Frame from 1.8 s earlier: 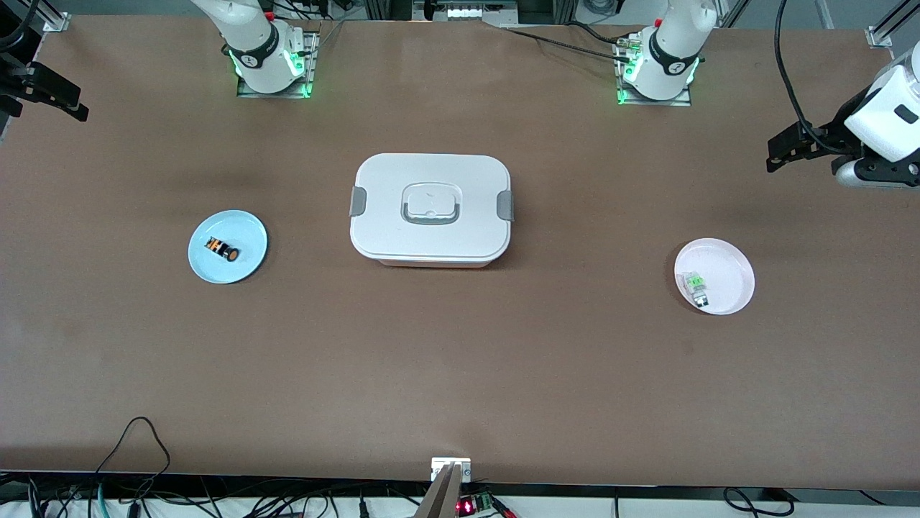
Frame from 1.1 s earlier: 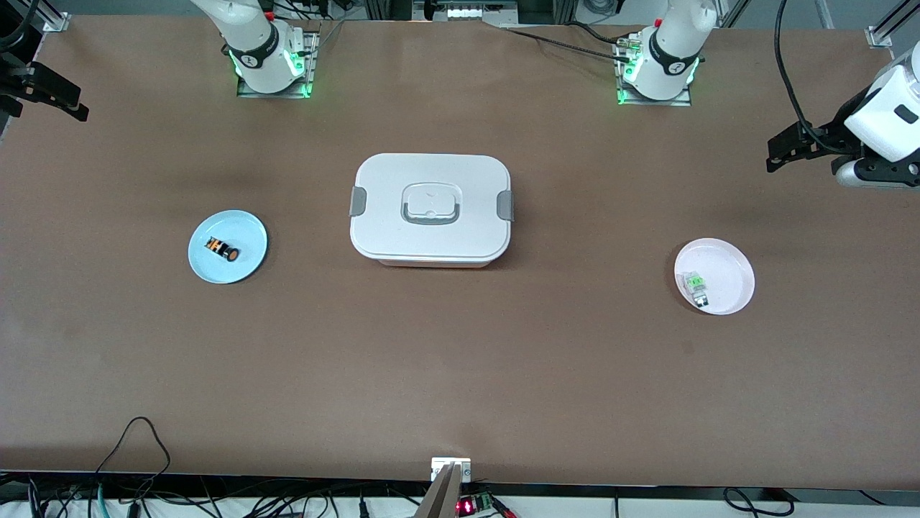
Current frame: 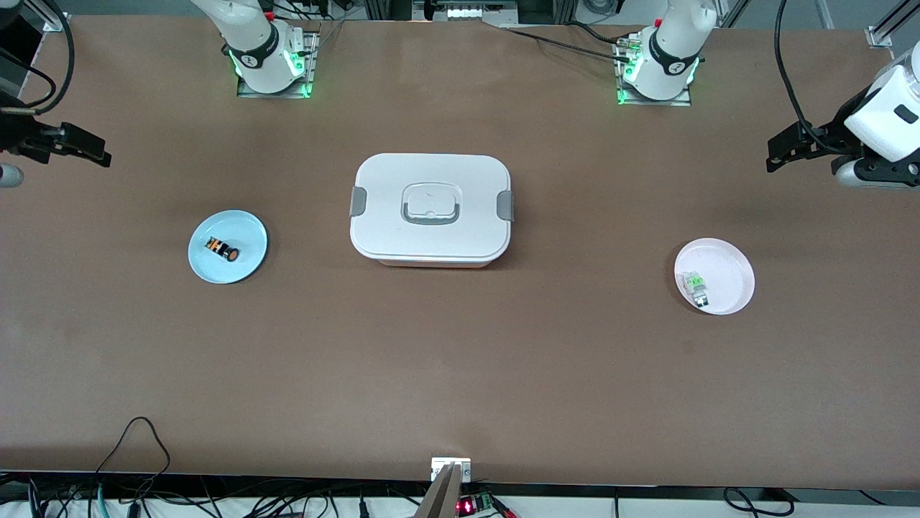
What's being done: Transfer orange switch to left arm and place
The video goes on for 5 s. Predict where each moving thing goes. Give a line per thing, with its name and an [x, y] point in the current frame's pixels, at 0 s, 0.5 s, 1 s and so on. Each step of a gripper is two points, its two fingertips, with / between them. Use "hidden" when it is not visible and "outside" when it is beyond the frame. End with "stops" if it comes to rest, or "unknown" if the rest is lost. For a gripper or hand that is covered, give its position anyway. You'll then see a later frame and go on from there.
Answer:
robot's right gripper: [51, 159]/[107, 162] [81, 182]/[133, 185] [122, 215]/[166, 227] [163, 232]/[202, 244] [190, 235]/[225, 246] [195, 242]/[230, 253] [196, 242]/[231, 252] [198, 246]/[232, 257] [200, 245]/[233, 257] stops

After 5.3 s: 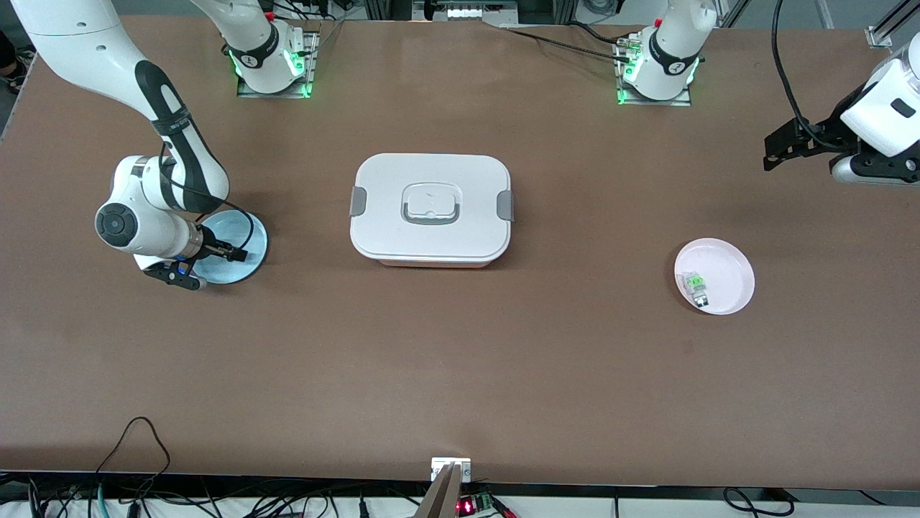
orange and black switch: [223, 249] [223, 249] [224, 247] [216, 243] [200, 238] [194, 241] [206, 252] [248, 248] [307, 230] [351, 212] [382, 203]
robot's left gripper: [768, 165]/[828, 169] [768, 165]/[828, 169] [768, 165]/[828, 169] [768, 165]/[828, 169] [768, 165]/[828, 169] [768, 165]/[828, 169] [755, 152]/[813, 157] [702, 130]/[748, 143] [656, 129]/[688, 146] [606, 154]/[608, 171] [511, 179]/[509, 197]
robot's right gripper: [210, 244]/[241, 254] [215, 245]/[240, 253] [215, 245]/[241, 252] [204, 243]/[232, 249] [181, 237]/[213, 240] [190, 247]/[226, 240] [204, 266]/[236, 244] [236, 272]/[259, 237] [316, 248]/[330, 205] [359, 236]/[369, 192] [391, 227]/[398, 184]

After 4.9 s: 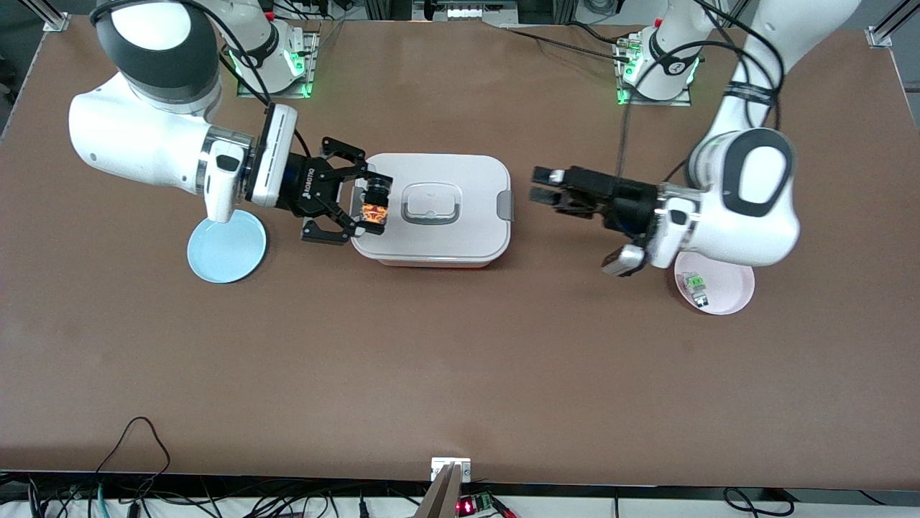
orange and black switch: [375, 204] [410, 197] [424, 198] [438, 198] [451, 199] [461, 202] [472, 204] [542, 219] [596, 227] [648, 242] [700, 262]
robot's left gripper: [534, 173]/[530, 191] [462, 191]/[461, 207] [448, 191]/[449, 208] [443, 197]/[443, 207] [443, 198]/[443, 207] [442, 197]/[442, 205] [466, 204]/[470, 211] [531, 217]/[539, 224] [595, 227]/[607, 236] [643, 235]/[653, 247] [708, 261]/[714, 274]
robot's right gripper: [382, 228]/[390, 185] [418, 220]/[425, 178] [445, 216]/[453, 176] [452, 222]/[461, 182] [452, 223]/[462, 180] [448, 222]/[464, 166] [416, 234]/[438, 175] [346, 272]/[370, 215] [271, 301]/[298, 256] [231, 289]/[267, 263] [168, 254]/[217, 245]

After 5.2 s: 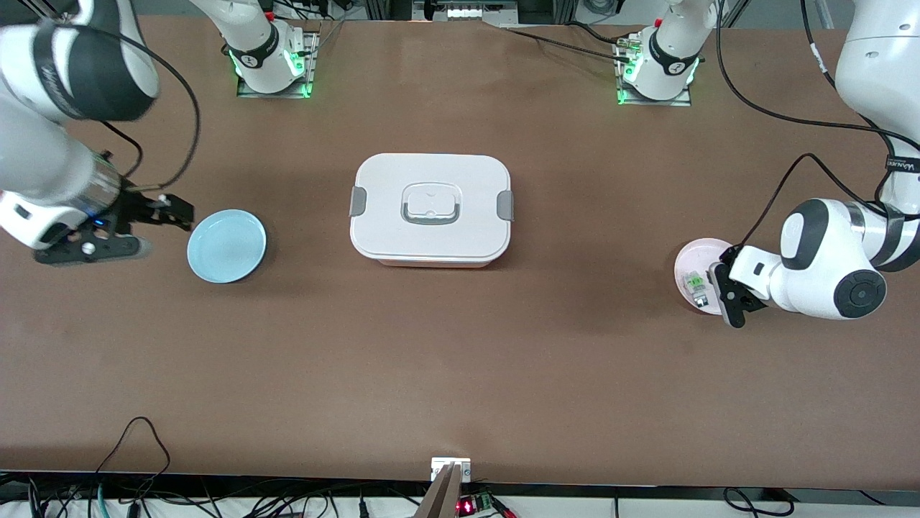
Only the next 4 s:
robot's left gripper: [717, 267]/[722, 281] [726, 274]/[728, 288] [723, 272]/[725, 286] [723, 259]/[729, 296] [719, 243]/[733, 280] [734, 221]/[767, 251] [745, 192]/[788, 222] [732, 178]/[787, 195] [748, 178]/[806, 187]
robot's right gripper: [133, 232]/[187, 227] [93, 213]/[152, 211] [60, 208]/[116, 213] [63, 210]/[118, 215] [73, 201]/[128, 205] [50, 185]/[108, 189] [43, 178]/[102, 183] stops

